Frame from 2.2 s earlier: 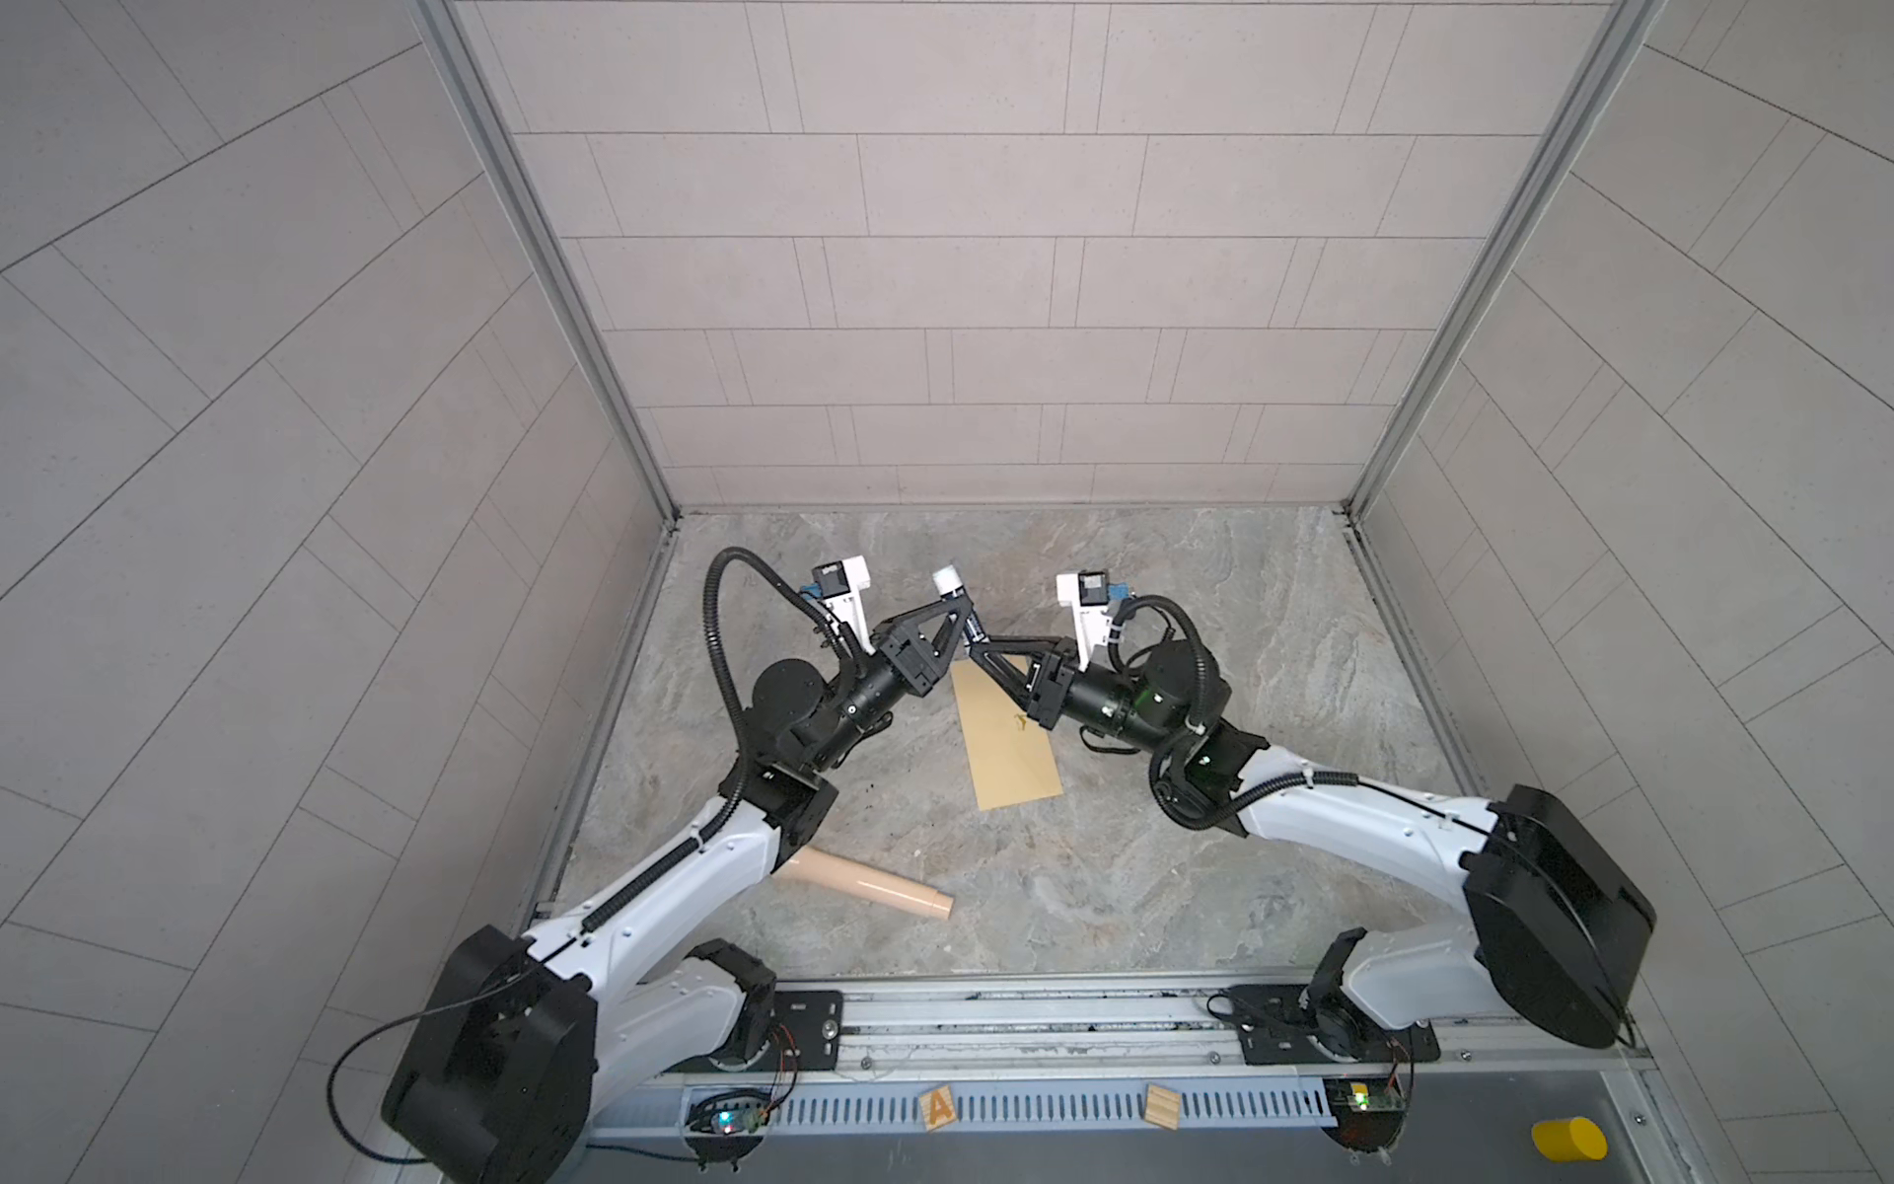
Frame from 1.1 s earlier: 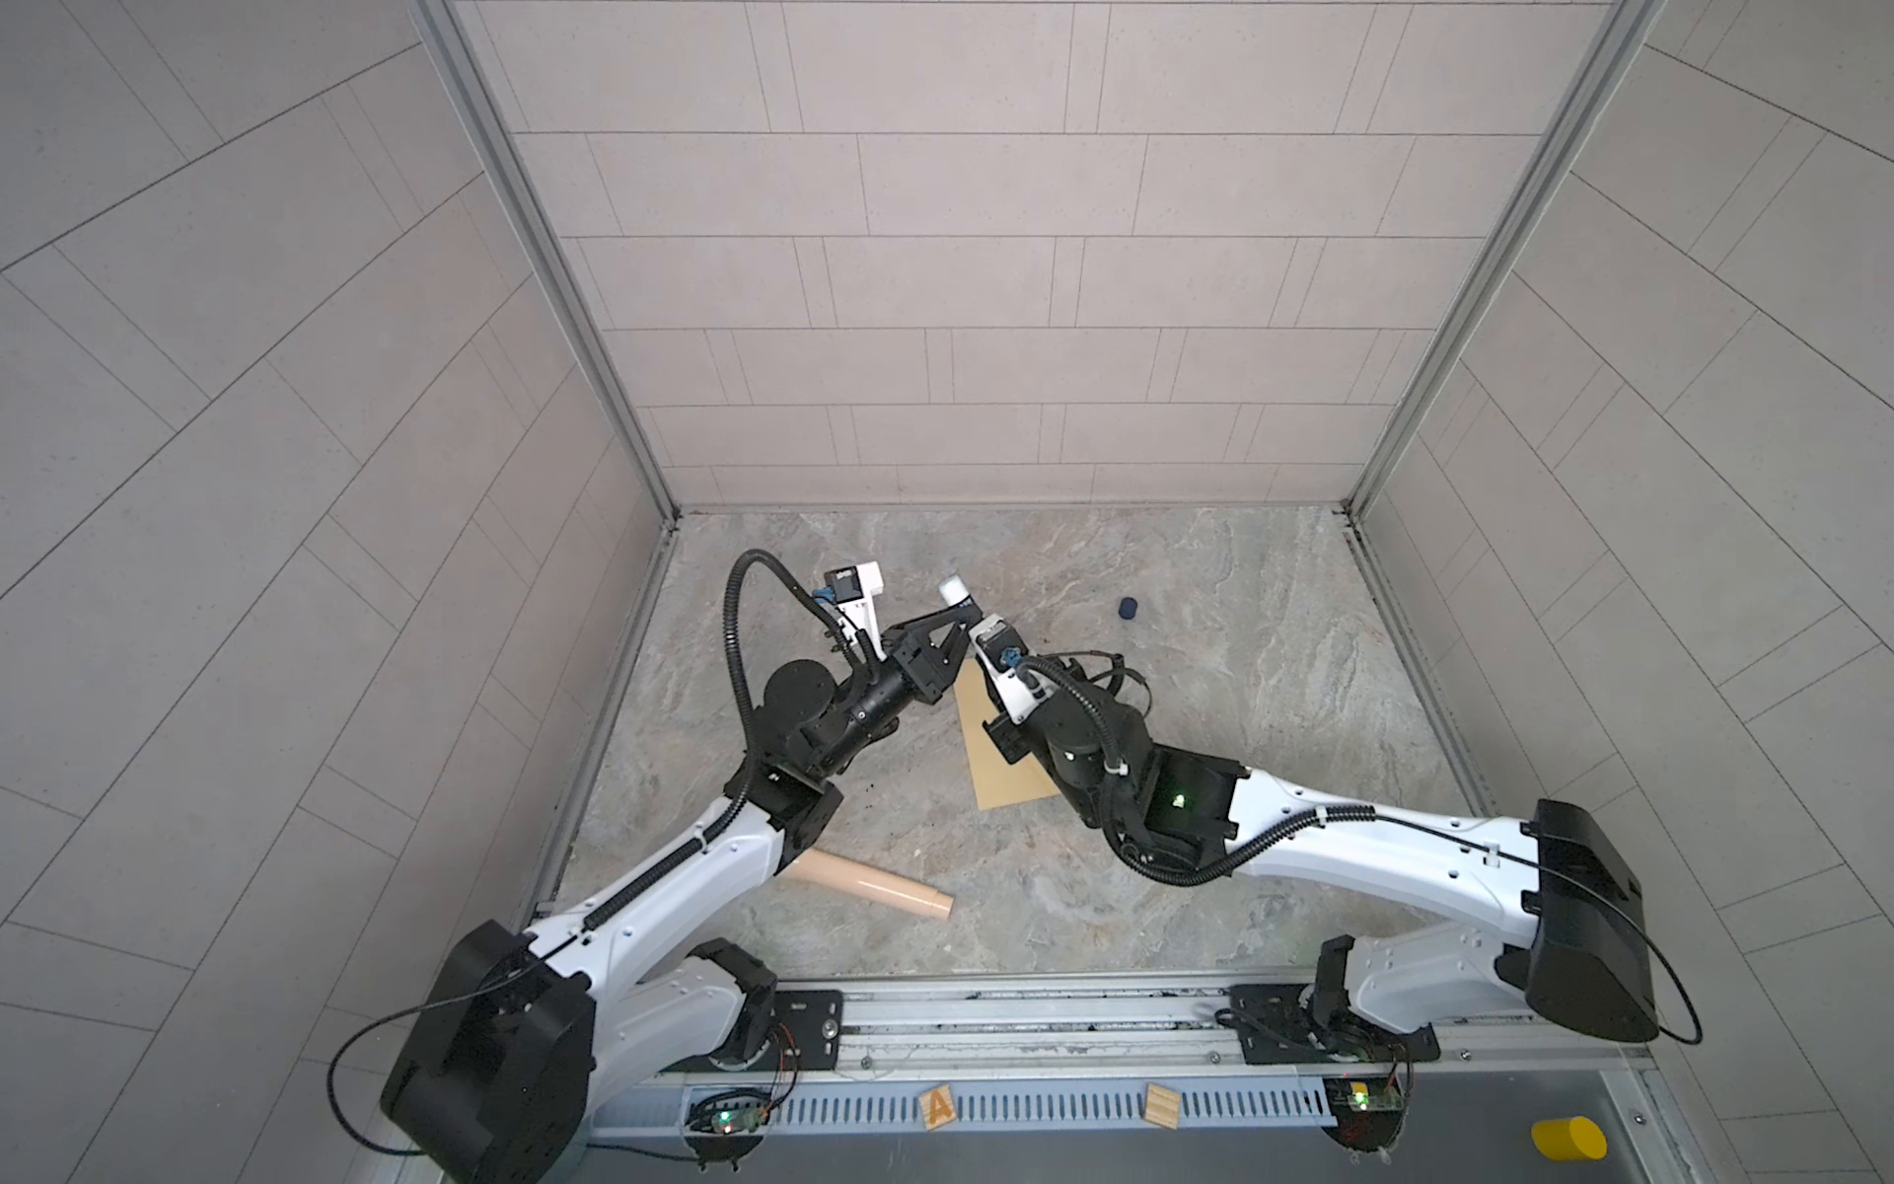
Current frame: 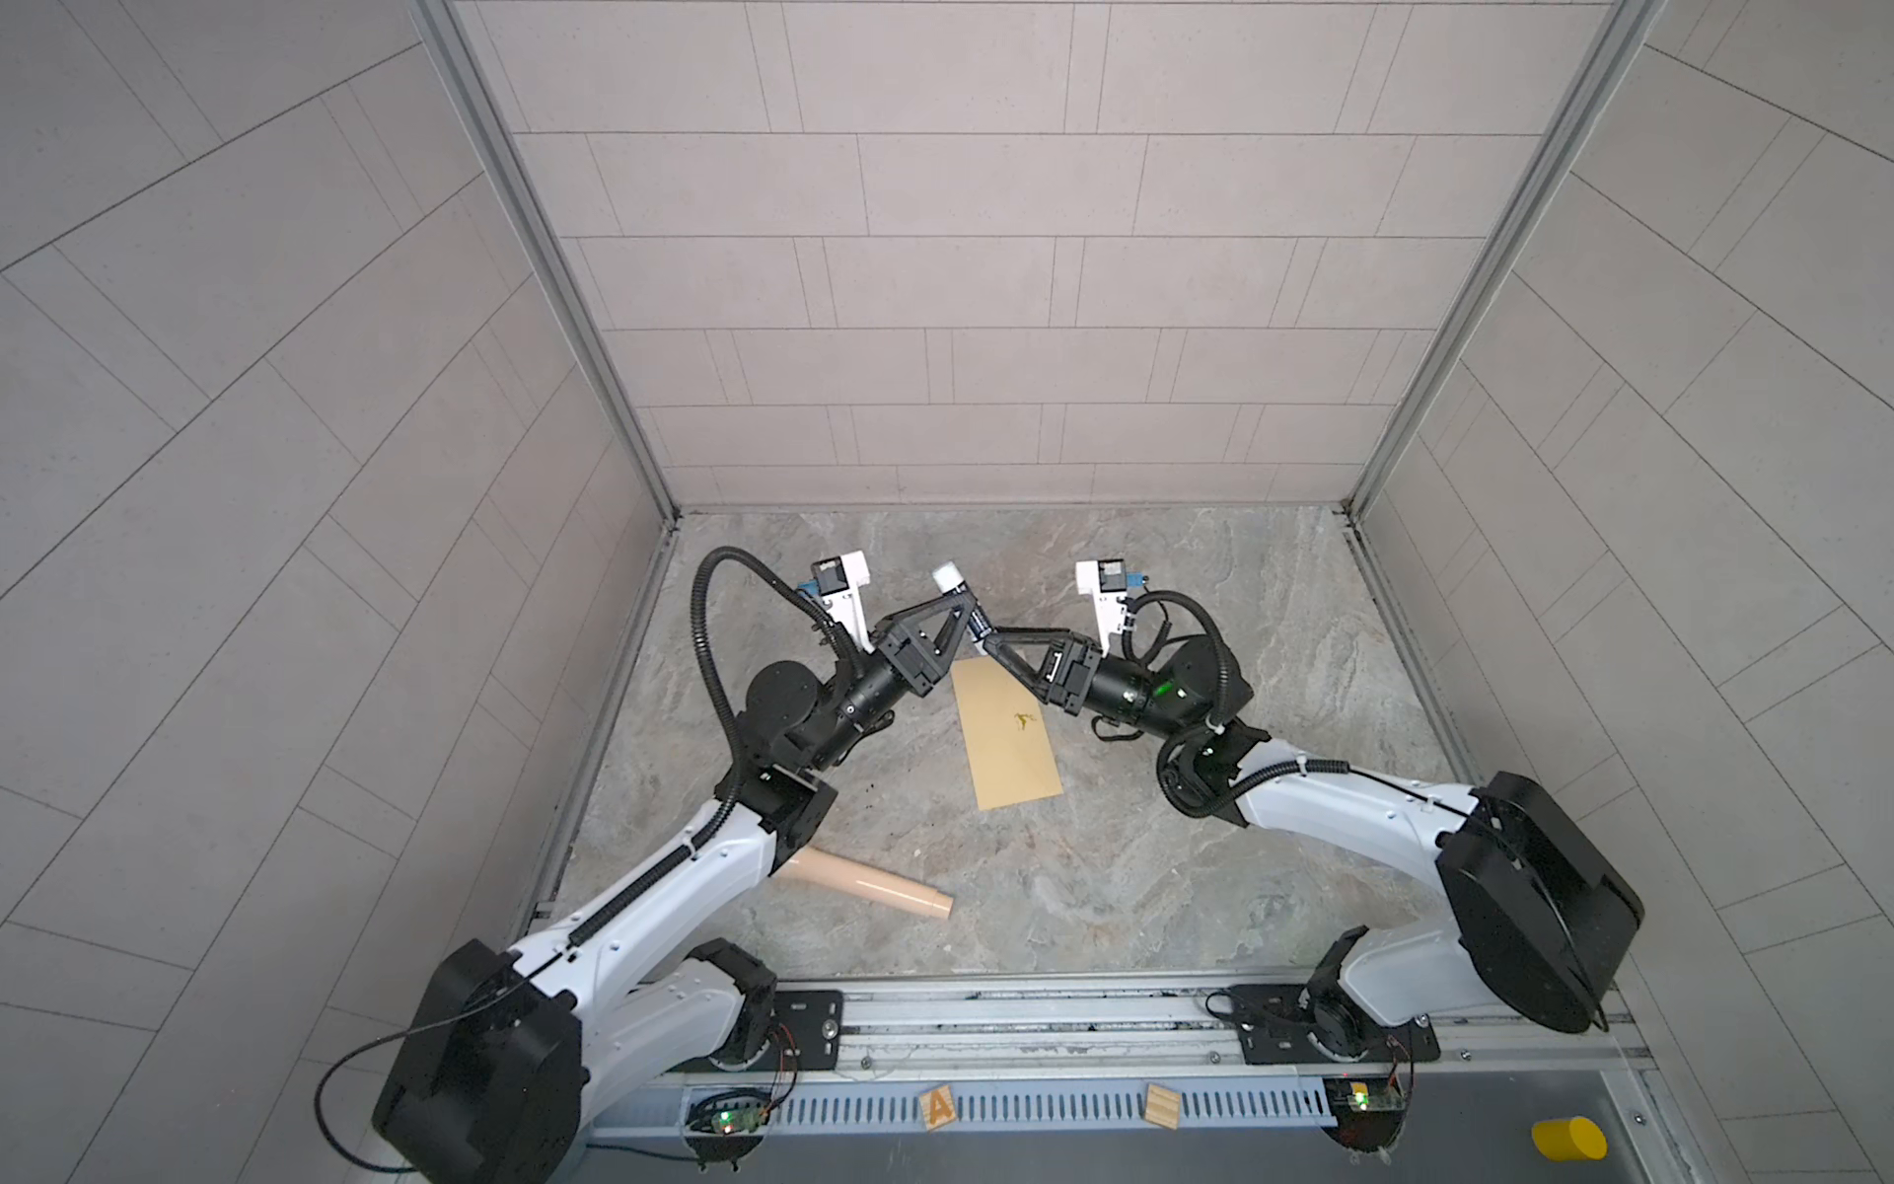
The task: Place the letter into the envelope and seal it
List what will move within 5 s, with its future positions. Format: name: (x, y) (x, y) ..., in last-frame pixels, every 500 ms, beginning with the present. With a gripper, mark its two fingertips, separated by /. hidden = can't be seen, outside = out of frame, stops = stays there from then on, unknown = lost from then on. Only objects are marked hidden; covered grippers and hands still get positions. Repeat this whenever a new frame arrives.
right gripper: (991, 630)/(983, 645) (991, 634)/(980, 646) (991, 637)/(978, 647) (992, 639)/(977, 648) (1006, 631)/(980, 650) (1038, 617)/(990, 659) (996, 634)/(977, 656) (987, 636)/(975, 651) (991, 634)/(974, 649) (998, 631)/(976, 651) (1026, 626)/(984, 663)

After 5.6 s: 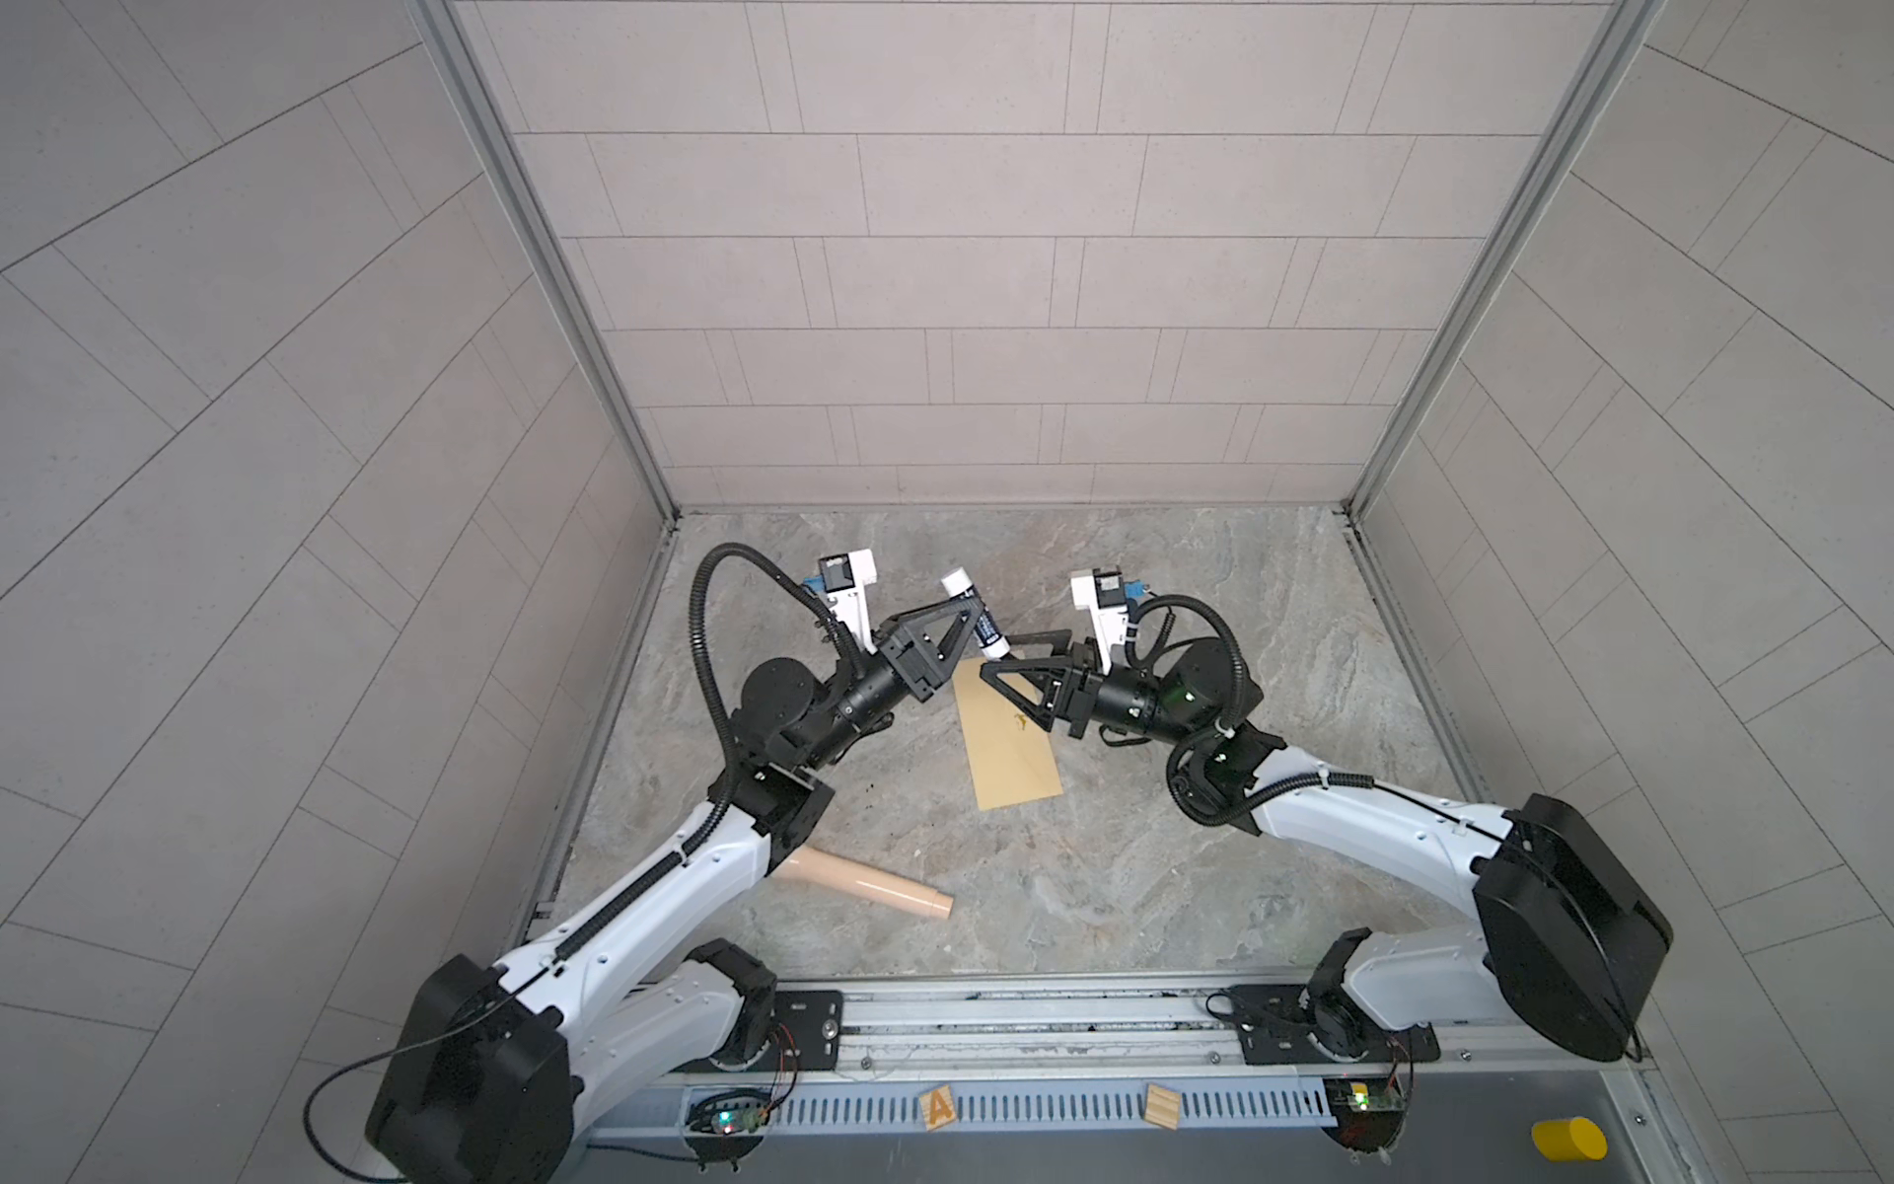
blue and white glue stick: (977, 616) (977, 614) (979, 616) (976, 619) (975, 623) (979, 634) (992, 682) (999, 701) stops
left gripper: (980, 601)/(977, 619) (980, 599)/(977, 617) (982, 601)/(979, 619) (981, 604)/(978, 622) (981, 609)/(978, 626) (983, 619)/(987, 635) (990, 667)/(1009, 685) (995, 683)/(1015, 702) stops
right gripper: (1006, 636)/(980, 669) (1000, 634)/(986, 656) (1001, 639)/(988, 655) (1009, 638)/(983, 666) (1036, 624)/(1001, 661) (1079, 613)/(1039, 656) (1114, 610)/(1072, 644) (1117, 592)/(1092, 618) (1114, 581)/(1112, 606) (1113, 588)/(1123, 608) (1113, 591)/(1129, 607)

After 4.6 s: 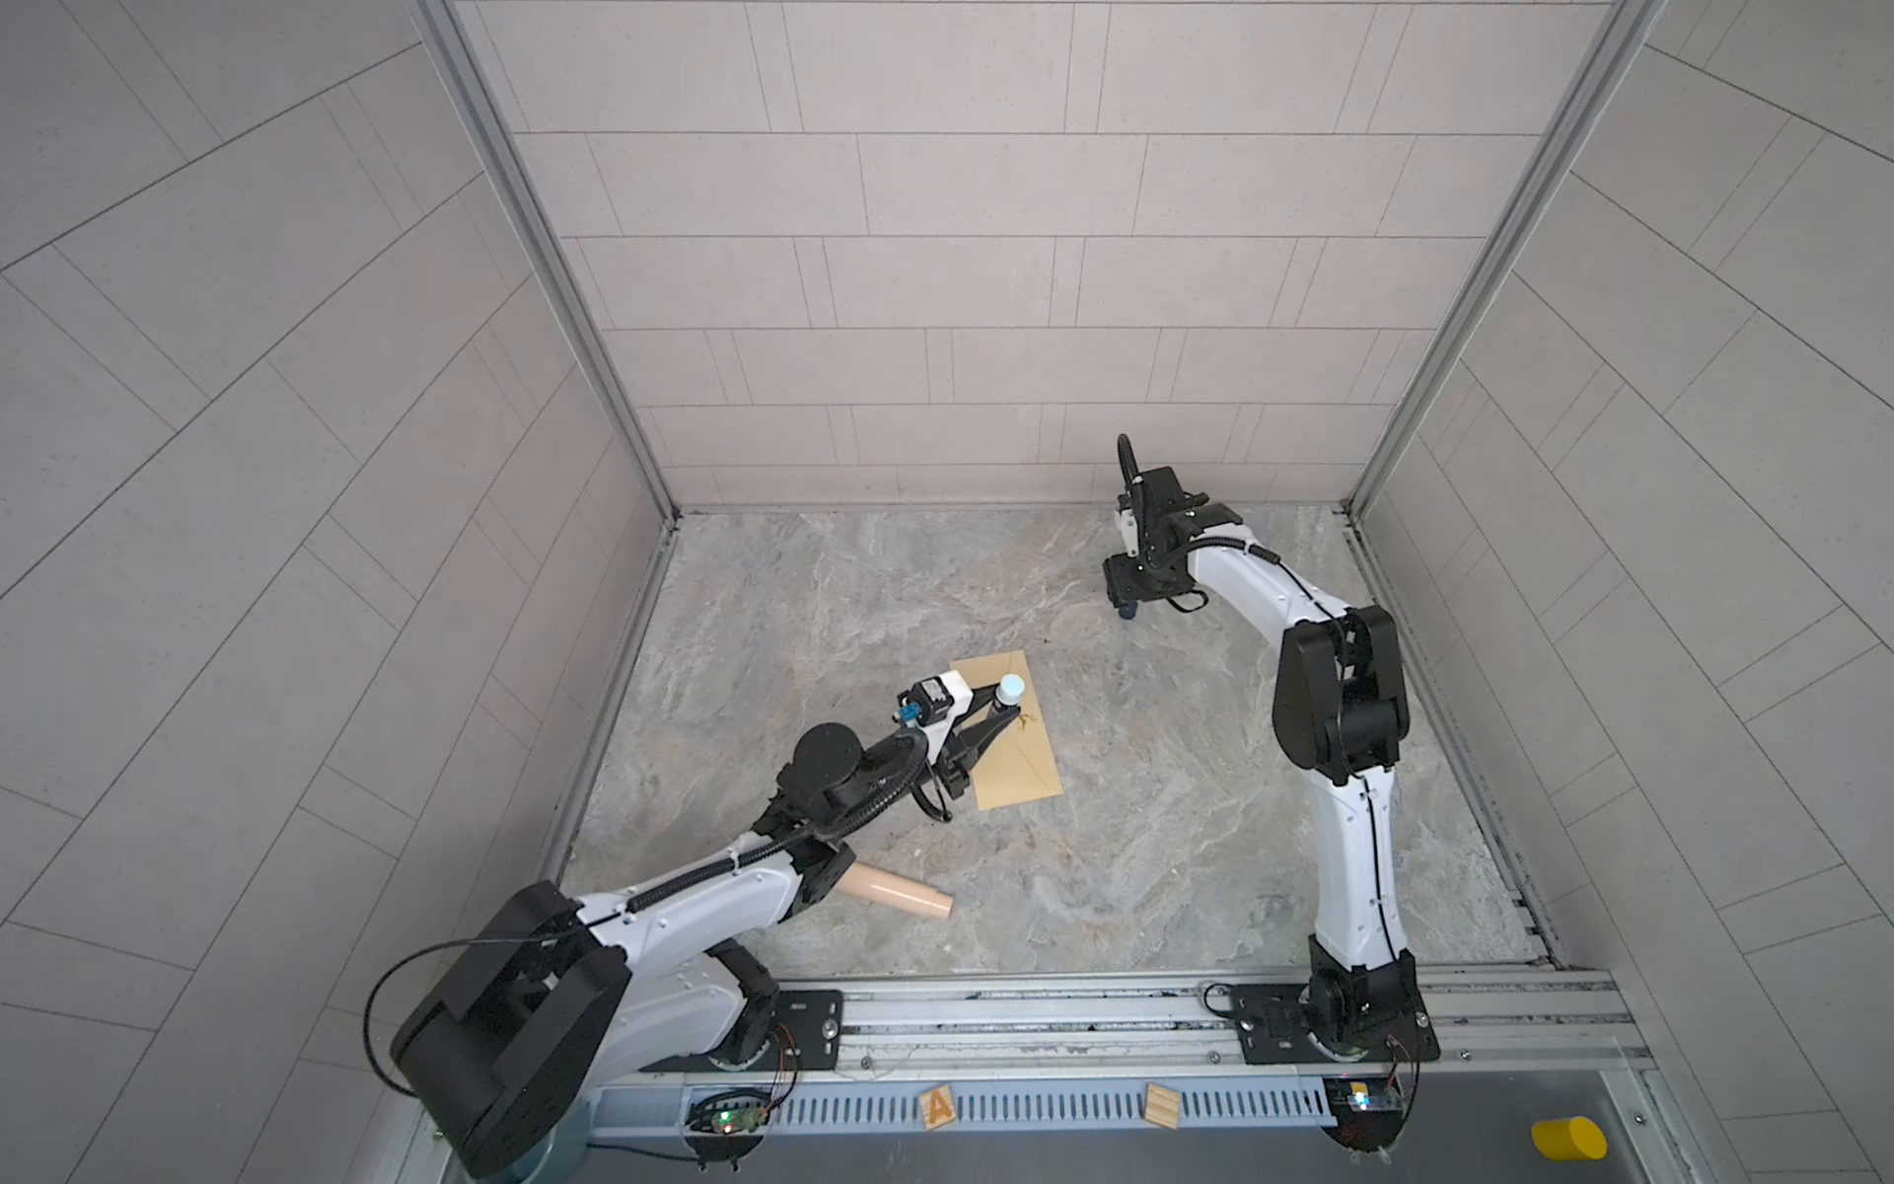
blue glue stick cap: (1127, 607) (1127, 607) (1127, 607) (1127, 607) (1127, 607) (1127, 609) (1130, 612) (1119, 617) (1105, 622) (1081, 649) (1053, 686)
right gripper: (1113, 589)/(1125, 607) (1113, 592)/(1130, 607) (1113, 597)/(1133, 612) (1115, 606)/(1133, 613) (1118, 609)/(1133, 613) (1120, 612)/(1135, 613) (1124, 618)/(1136, 615) (1114, 617)/(1119, 621) (1102, 614)/(1100, 627) (1078, 638)/(1073, 655) (1050, 676)/(1045, 693)

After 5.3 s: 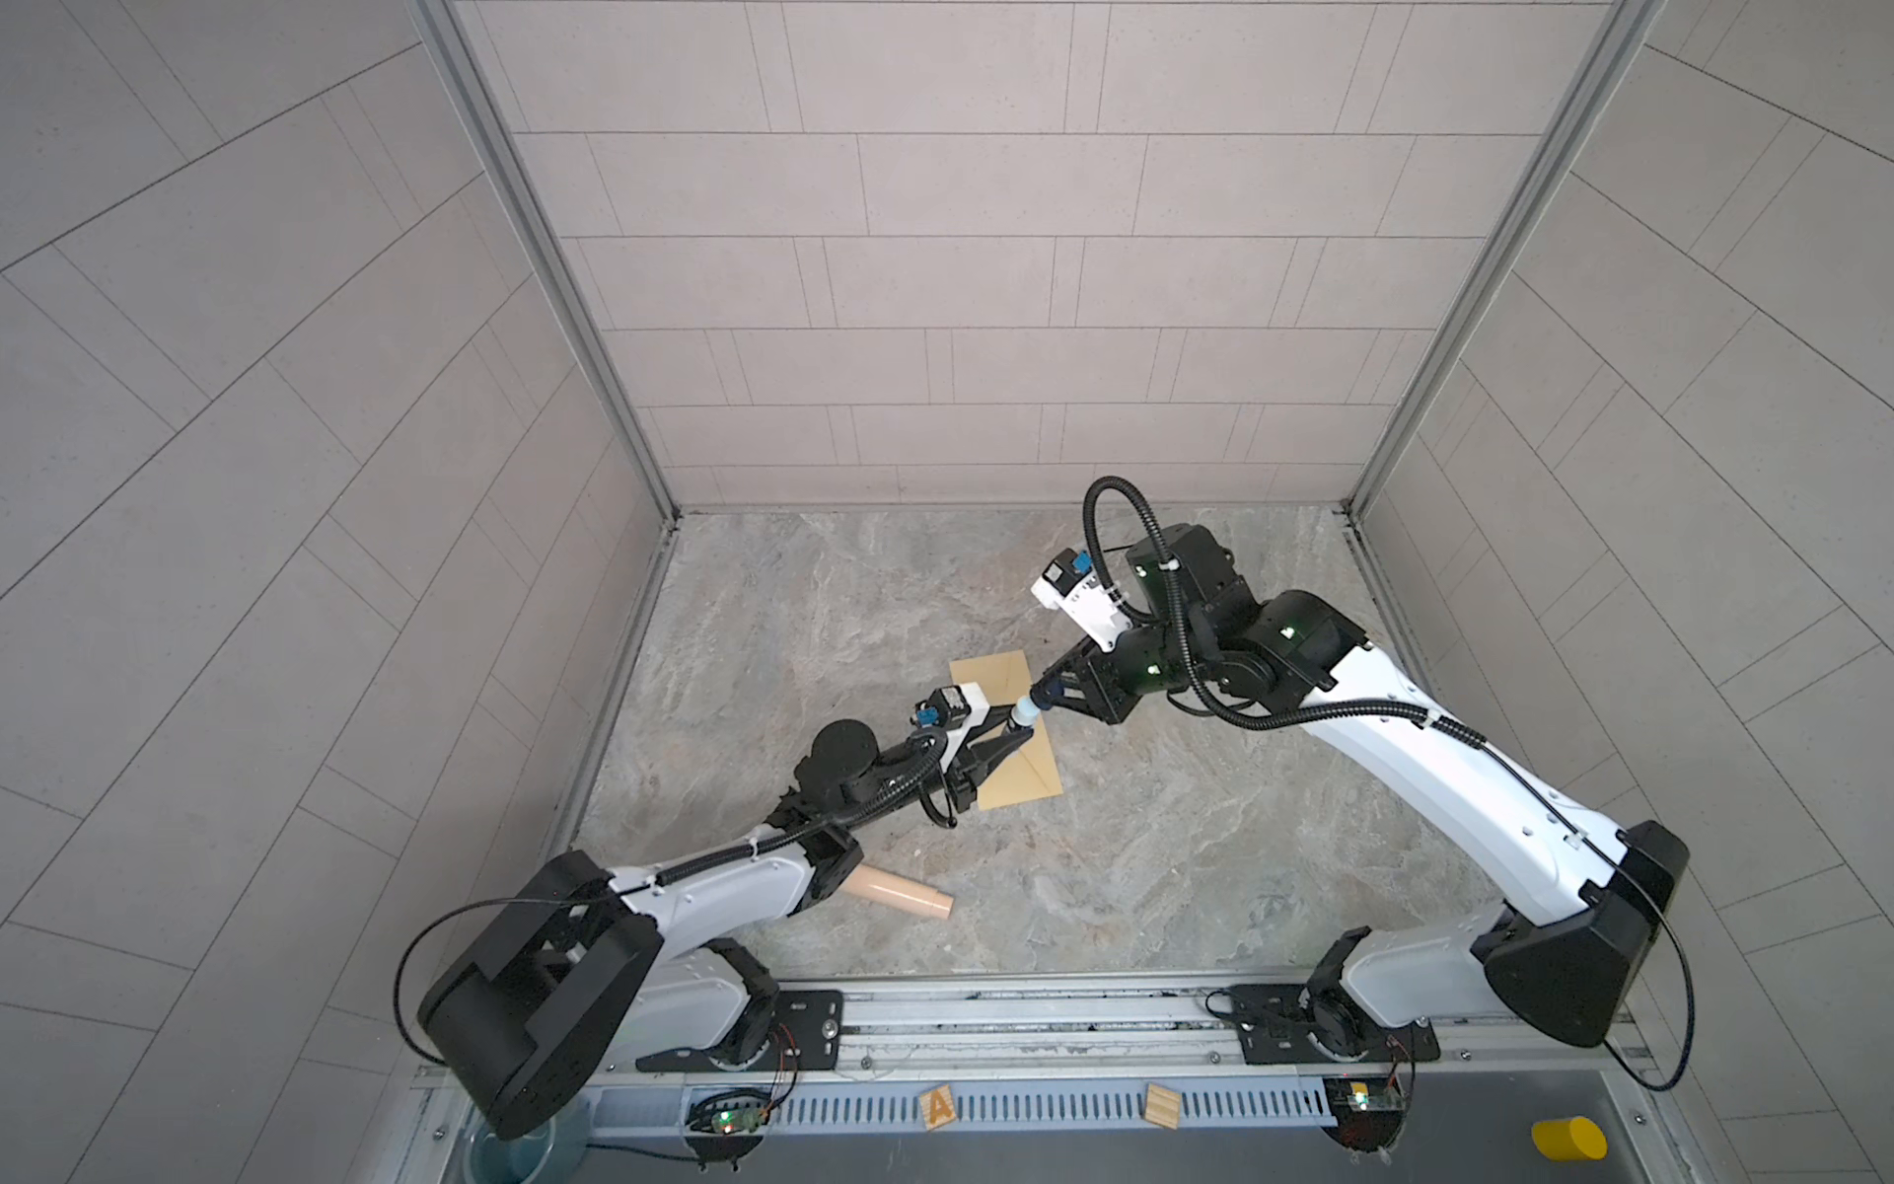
blue glue stick cap: (1042, 696) (1036, 702) (1031, 703) (1028, 704) (1026, 706) (1024, 710) (1024, 715) (1024, 720) (1021, 725) stops
right gripper: (1039, 687)/(1036, 704) (1033, 693)/(1030, 710) (1028, 695)/(1025, 712) (1025, 696)/(1022, 713) (1023, 697)/(1020, 715) (1021, 702)/(1018, 719) (1020, 706)/(1018, 723) (1018, 711)/(1018, 729) (1015, 716)/(1015, 734) stops

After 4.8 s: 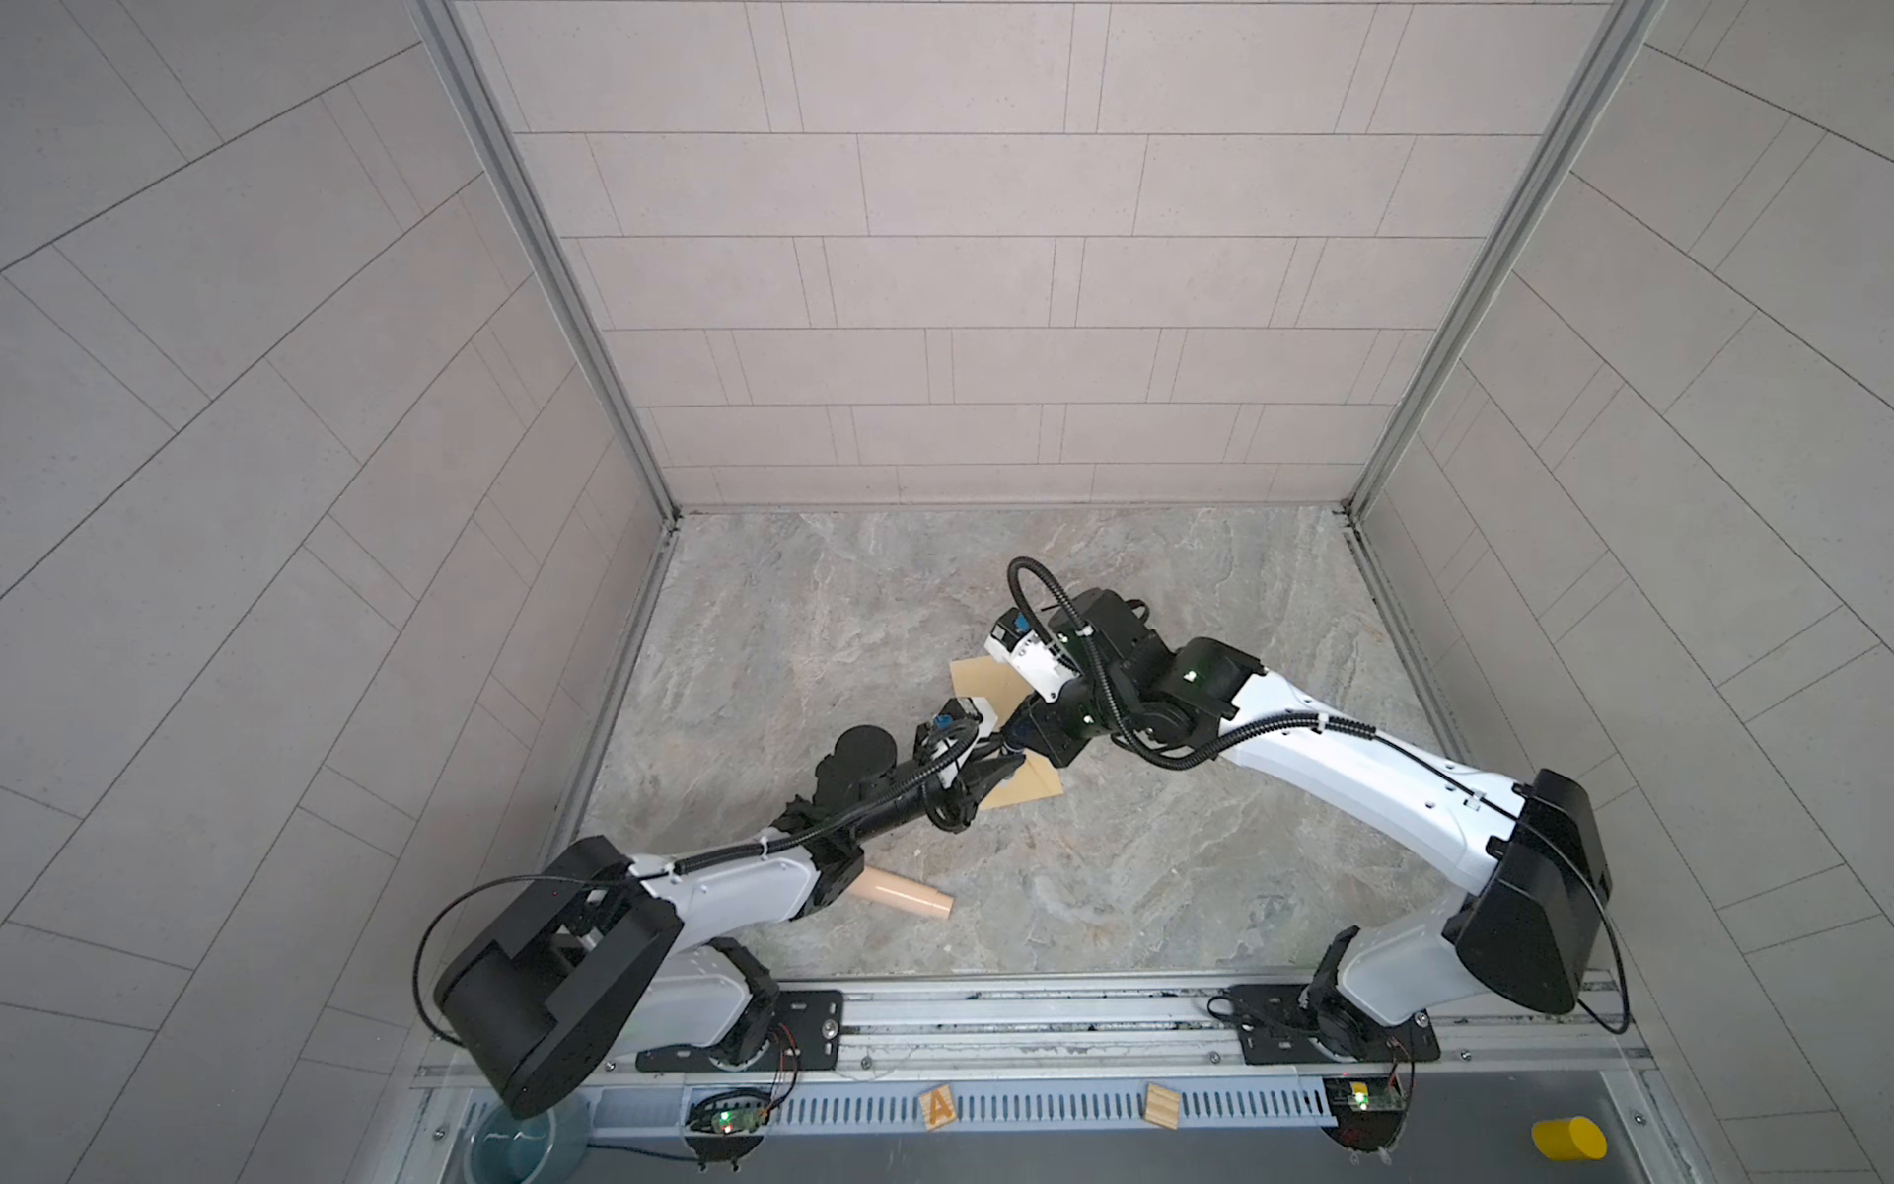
blue and white glue stick: (1006, 749) (1004, 753) (1005, 737) (1008, 719) (1009, 716) (1009, 718) (1009, 725) (1006, 739) (1006, 707) (977, 645) hidden
blue glue stick cap: (1015, 734) (1011, 738) (1014, 721) (1018, 701) (1018, 701) (1018, 705) (1018, 715) (1015, 730) (1012, 687) (980, 622) hidden
left gripper: (1003, 734)/(1024, 758) (999, 738)/(1020, 762) (1002, 721)/(1021, 745) (1006, 701)/(1026, 723) (1006, 699)/(1027, 719) (1006, 703)/(1027, 723) (1009, 710)/(1027, 730) (1004, 724)/(1024, 745) (1000, 692)/(1024, 710) (966, 638)/(993, 654) (959, 628)/(985, 633)
right gripper: (1009, 725)/(1009, 743) (1005, 729)/(1005, 747) (1008, 712)/(1002, 736) (1048, 658)/(1015, 700) (1029, 673)/(1011, 689) (1018, 682)/(1009, 694) (1018, 689)/(1012, 701) (1015, 703)/(1009, 715) (1037, 696)/(1031, 708) (1085, 690)/(1082, 702) (1095, 696)/(1092, 707)

